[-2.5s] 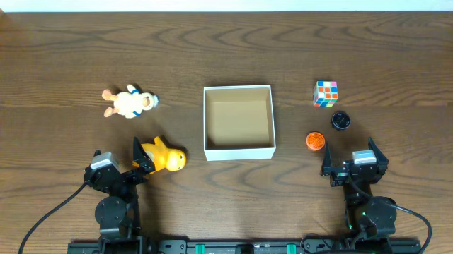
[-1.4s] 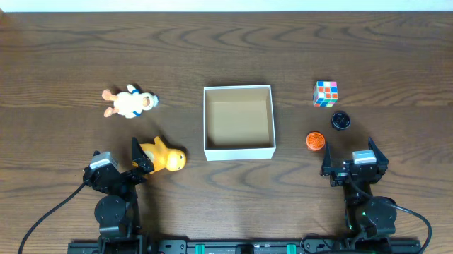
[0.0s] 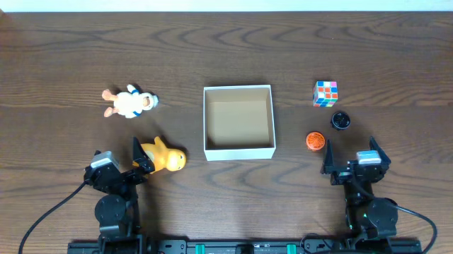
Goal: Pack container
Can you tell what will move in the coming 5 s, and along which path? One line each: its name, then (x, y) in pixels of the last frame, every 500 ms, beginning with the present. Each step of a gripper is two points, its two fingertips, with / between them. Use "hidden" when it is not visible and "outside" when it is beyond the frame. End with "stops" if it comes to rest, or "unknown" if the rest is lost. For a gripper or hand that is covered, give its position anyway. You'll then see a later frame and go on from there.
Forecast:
robot's left gripper: (101, 152)/(135, 140) (93, 130)/(131, 116) (109, 110)/(148, 116) (116, 101)/(149, 116) (111, 70)/(138, 93) (122, 80)/(142, 102) (125, 92)/(144, 113) (127, 99)/(142, 115) (132, 102)/(143, 114) (136, 109)/(141, 114) (137, 111)/(140, 114)
robot's right gripper: (328, 140)/(369, 137) (333, 133)/(373, 135) (320, 118)/(358, 116) (317, 119)/(354, 118) (317, 121)/(353, 120) (317, 122)/(353, 123) (319, 122)/(355, 126) (319, 123)/(355, 127) (319, 123)/(355, 127) (320, 124)/(355, 128) (319, 127)/(355, 131)

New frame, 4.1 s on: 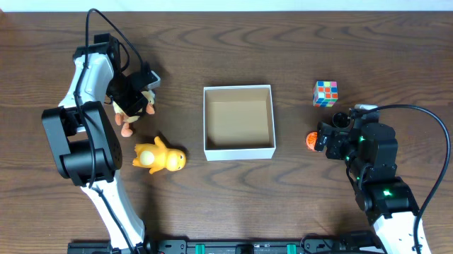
white plush duck: (132, 106) (133, 106) (133, 106) (134, 88) (188, 89) (218, 103) (224, 115) (221, 117) (217, 120) stops
white open cardboard box: (239, 122) (239, 122) (239, 122) (239, 122) (239, 122) (239, 122) (239, 122) (239, 122) (235, 122) (231, 122) (227, 122)
robot's left gripper: (132, 103)/(143, 114) (136, 109)/(141, 114) (137, 111)/(140, 114) (137, 82)/(141, 84) (194, 77)/(199, 78) (225, 92)/(229, 92) (223, 108)/(227, 108) (221, 110)/(225, 110) (215, 114)/(219, 114) (213, 112)/(222, 113) (205, 110)/(229, 114)
robot's right gripper: (319, 123)/(355, 127) (320, 125)/(355, 129) (319, 127)/(355, 131) (319, 127)/(355, 131) (332, 138)/(366, 149) (332, 140)/(365, 152) stops

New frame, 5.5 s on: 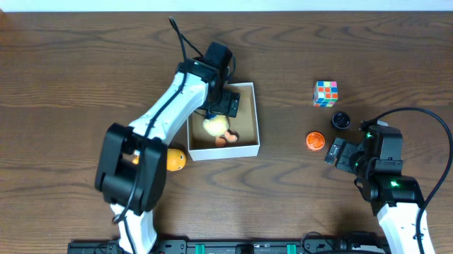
white plush duck: (217, 123) (217, 123) (217, 123) (212, 122) (207, 120) stops
robot's left gripper: (200, 105)/(231, 110) (210, 102)/(243, 110) (224, 113)/(246, 119) (226, 124)/(244, 129) (218, 122)/(242, 130) (216, 120)/(245, 130) (216, 110)/(247, 121) (184, 98)/(220, 106) (130, 136)/(153, 106) (146, 158)/(160, 127) (151, 170)/(163, 140)

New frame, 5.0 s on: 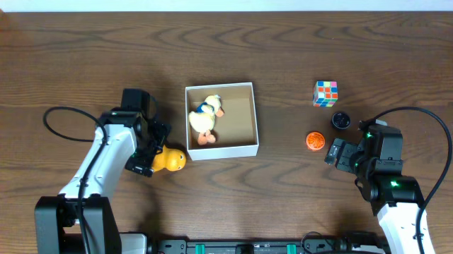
yellow rubber animal toy: (160, 157) (161, 157) (162, 157) (160, 147) (157, 116) hidden hidden hidden (220, 135) (221, 138) (222, 143)
robot's left gripper: (151, 169)/(163, 138) (155, 167)/(162, 149) (157, 162)/(160, 153) (157, 154)/(160, 150) (147, 114)/(150, 111) (201, 101)/(204, 104) (234, 122)/(235, 125) (232, 128)/(233, 131) (222, 130)/(223, 133) (225, 137)/(225, 140) (227, 145)/(228, 148)

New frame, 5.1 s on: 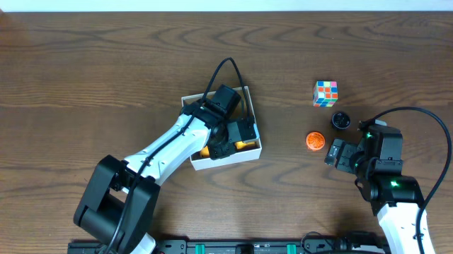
white plush duck: hidden hidden (205, 132) (204, 133) (204, 137) (205, 143) (205, 143) (203, 147) stops
yellow rubber animal toy: (222, 144) (222, 144) (222, 133) (222, 142) (226, 151) (229, 153) (229, 154) (226, 161) (224, 162) stops
white open cardboard box: (222, 128) (222, 131) (222, 131) (222, 132) (225, 138) (226, 142) (226, 142) (223, 148) stops
robot's left gripper: (227, 142)/(229, 151) (226, 137)/(230, 153) (225, 114)/(233, 138) (225, 129)/(232, 150) (224, 137)/(234, 166) (223, 128)/(235, 158) (222, 109)/(235, 136) (222, 121)/(234, 145) (225, 123)/(238, 148) (172, 99)/(193, 105) (150, 122)/(151, 122)

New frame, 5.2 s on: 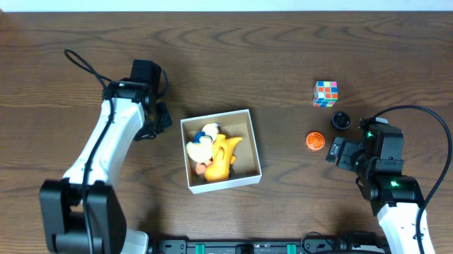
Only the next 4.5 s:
white plush duck: (202, 148) (206, 147) (214, 144) (217, 142) stops
yellow rubber animal toy: (222, 158) (225, 158) (230, 157) stops
white open cardboard box: (221, 151) (225, 151) (230, 150) stops
robot's left gripper: (153, 131)/(154, 130) (173, 128)/(173, 128) (198, 124)/(199, 124) (150, 116)/(168, 110) (130, 114)/(152, 108) stops
robot's right gripper: (333, 141)/(368, 150) (333, 141)/(368, 150) (333, 141)/(368, 150) (333, 146)/(368, 155) (336, 135)/(376, 145) (309, 117)/(343, 130) (307, 104)/(342, 111) (326, 89)/(361, 93) (320, 91)/(353, 93) (312, 88)/(344, 86)

